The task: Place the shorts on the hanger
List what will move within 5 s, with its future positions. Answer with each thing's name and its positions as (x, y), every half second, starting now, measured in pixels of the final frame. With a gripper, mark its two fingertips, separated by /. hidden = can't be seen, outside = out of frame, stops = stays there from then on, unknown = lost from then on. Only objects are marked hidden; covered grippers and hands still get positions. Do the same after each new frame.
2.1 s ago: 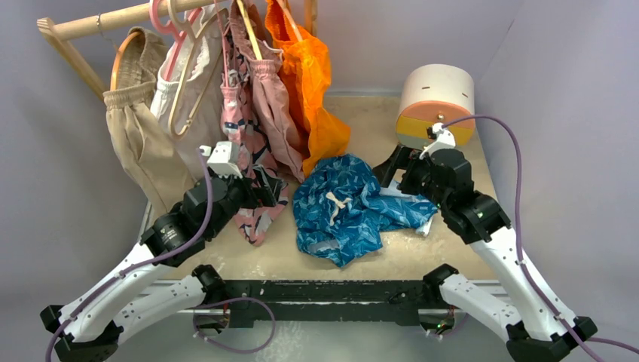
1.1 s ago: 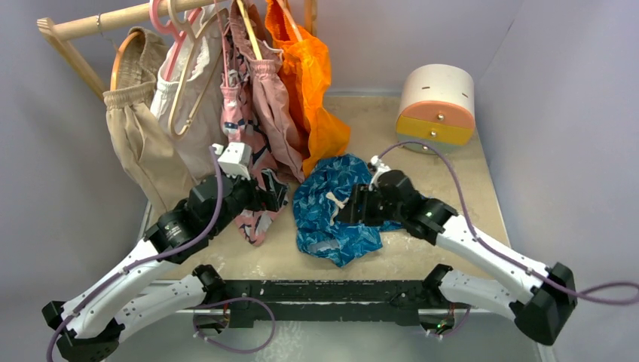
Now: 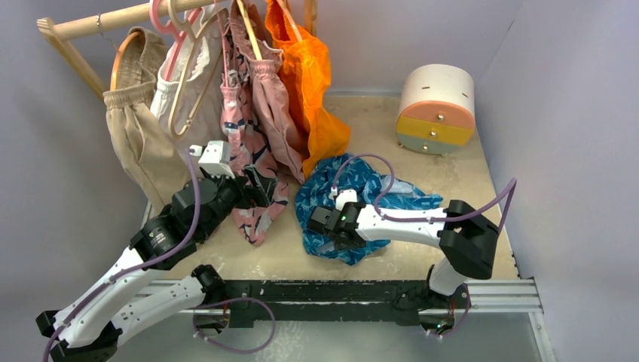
blue patterned shorts: (355, 207) (358, 206) (359, 204) (359, 202) (360, 202) (360, 201) (359, 195) (356, 185) (345, 200) stops
robot's left gripper: (247, 177)/(276, 179) (253, 178)/(281, 179) (270, 172)/(293, 173) (308, 182)/(325, 183) (326, 202)/(343, 205) (328, 209)/(344, 213) (321, 190)/(322, 191) (301, 162)/(302, 162) (292, 184)/(293, 184) stops
robot's right gripper: (346, 243)/(359, 241) (358, 244)/(367, 244) (366, 222)/(366, 222) (373, 216)/(374, 216) (377, 208)/(377, 208) (376, 207)/(376, 207) (380, 186)/(380, 186) (375, 156)/(375, 156) (354, 170)/(361, 169) (344, 204)/(359, 200) (351, 201)/(367, 199)

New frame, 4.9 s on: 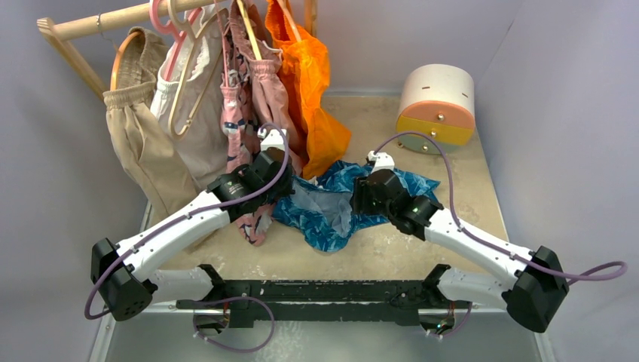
blue patterned shorts: (347, 202) (347, 202) (346, 191) (345, 190) (343, 206) (342, 218) stops
robot's left gripper: (288, 181)/(289, 181) (288, 181)/(289, 181) (284, 171)/(285, 171) (278, 169)/(280, 169) (260, 172)/(283, 176) (202, 125)/(237, 126) (175, 116)/(216, 116) (153, 101)/(196, 96) (164, 97)/(197, 93) (195, 99)/(207, 99) (199, 95)/(201, 94)
robot's right gripper: (351, 201)/(367, 199) (354, 199)/(368, 198) (376, 164)/(376, 164) (391, 146)/(392, 146) (372, 174)/(372, 174) (366, 179)/(367, 179) (366, 176)/(367, 176) (368, 176)/(369, 176) stops

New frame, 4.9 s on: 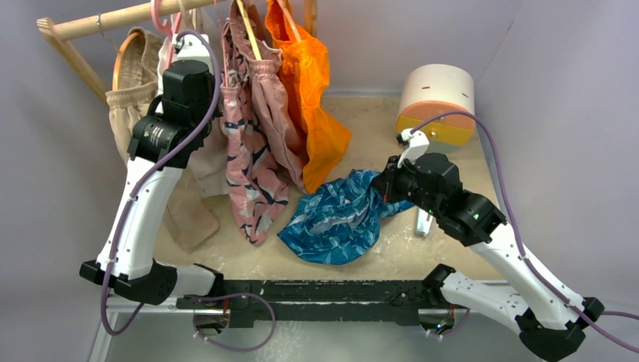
blue patterned shorts: (342, 218) (342, 218) (342, 218) (342, 218) (344, 215) (350, 207) (360, 199) (363, 195) (365, 192) (365, 188) (368, 175)
beige plastic hanger: (192, 56) (188, 60) (184, 66) (177, 77) (164, 92) (210, 108) (281, 137) (303, 161) (309, 176) (315, 178) (316, 158)
robot's left gripper: (201, 97)/(203, 97) (191, 92)/(193, 92) (187, 111)/(190, 111) (175, 137)/(178, 136) (163, 159)/(165, 159) (186, 170)/(188, 171) (240, 184)/(242, 185) (256, 202)/(257, 203) (260, 211)/(261, 212) (267, 201)/(268, 202) (266, 180)/(267, 182)
robot's right gripper: (372, 180)/(372, 180) (373, 179)/(373, 179) (375, 180)/(375, 180) (371, 179)/(371, 178) (374, 169)/(374, 169) (378, 158)/(378, 158) (387, 142)/(388, 142) (386, 137)/(387, 137) (388, 130)/(388, 130) (380, 129)/(380, 129) (392, 116)/(392, 116)

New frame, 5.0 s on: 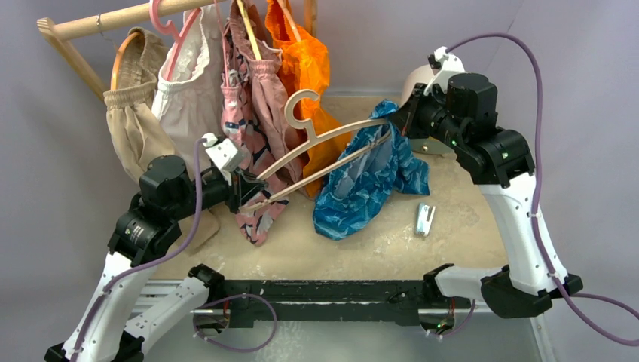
blue patterned shorts: (368, 174) (368, 163) (363, 158) (359, 166) (361, 167) (363, 175) (368, 180) (370, 189) (375, 196) (381, 201) (381, 207)
beige plastic hanger: (316, 156) (315, 150) (314, 142) (319, 146) (316, 150) (317, 164) (324, 171) (331, 176) (337, 171) (344, 159) (351, 157)
robot's left gripper: (266, 180)/(267, 181) (270, 173)/(271, 174) (271, 167)/(272, 169) (277, 175)/(278, 177) (277, 182)/(278, 184) (276, 187)/(277, 189) (277, 193)/(278, 195) (280, 195)/(281, 197) (278, 186)/(279, 188) (221, 144)/(237, 157) (209, 155)/(215, 150)
robot's right gripper: (392, 116)/(392, 116) (368, 115)/(369, 115) (354, 118)/(354, 118) (337, 126)/(338, 125) (334, 134)/(341, 125) (330, 131)/(340, 119) (362, 143)/(376, 113) (346, 171)/(351, 145) (346, 169)/(346, 166) (362, 160)/(363, 157) (376, 155)/(377, 151)

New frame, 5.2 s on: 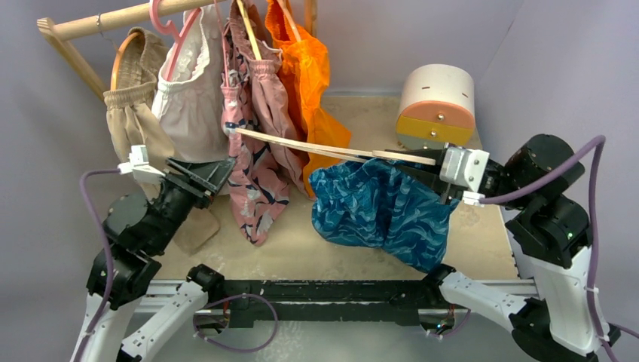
blue patterned shorts: (381, 209) (367, 211) (352, 204) (351, 205) (354, 209) (357, 208) (354, 206) (350, 206) (346, 212) (340, 220) (338, 227)
beige plastic hanger: (354, 156) (329, 156) (316, 145) (318, 147) (331, 154) (344, 161) (342, 166) (337, 167) (337, 178) (335, 189) (328, 193)
robot's left gripper: (230, 167)/(235, 159) (272, 184)/(274, 171) (282, 194)/(285, 180) (288, 188)/(289, 182) (270, 168)/(271, 167) (252, 144)/(253, 143) (253, 140)/(254, 139) (274, 141)/(277, 141) (251, 154)/(264, 169) (246, 163)/(255, 183) (272, 185)/(274, 195)
robot's right gripper: (381, 154)/(382, 150) (363, 155)/(364, 151) (355, 143)/(356, 139) (352, 143)/(353, 139) (364, 160)/(365, 157) (372, 171)/(373, 168) (367, 175)/(368, 173) (350, 167)/(351, 165) (352, 185)/(353, 183) (348, 194)/(348, 191) (339, 196)/(339, 194)

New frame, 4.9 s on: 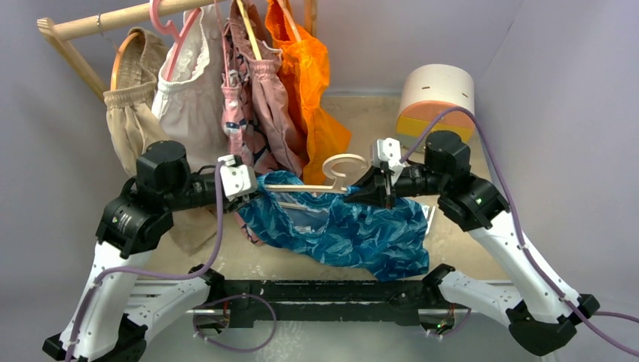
blue patterned shorts: (339, 226) (337, 228) (336, 227) (328, 219) (285, 160) (207, 131) (118, 135) (86, 140) (112, 146) (164, 165) (191, 185)
beige plastic hanger: (332, 194) (323, 193) (318, 193) (310, 182) (246, 134) (137, 104) (36, 100) (12, 100) (48, 104) (117, 120) (168, 135)
pink shorts with navy pattern: (251, 145) (251, 145) (251, 145) (251, 145) (251, 145) (251, 145) (251, 145) (251, 145) (253, 144) (258, 142) (263, 140)
robot's left gripper: (265, 177)/(268, 191) (276, 195)/(277, 198) (271, 194)/(272, 198) (259, 189)/(260, 193) (201, 177)/(204, 181) (121, 175)/(127, 179) (27, 192)/(33, 194) outside (53, 177)/(58, 177) (117, 192)/(121, 192) (173, 172)/(177, 172)
robot's right gripper: (343, 197)/(343, 194) (338, 195)/(338, 192) (351, 198)/(352, 191) (349, 190)/(358, 162) (412, 158)/(441, 123) (371, 135)/(392, 119) (296, 153)/(308, 144) (242, 153)/(255, 144) (233, 142)/(241, 139) (254, 129)/(254, 129) (257, 129)/(258, 129)

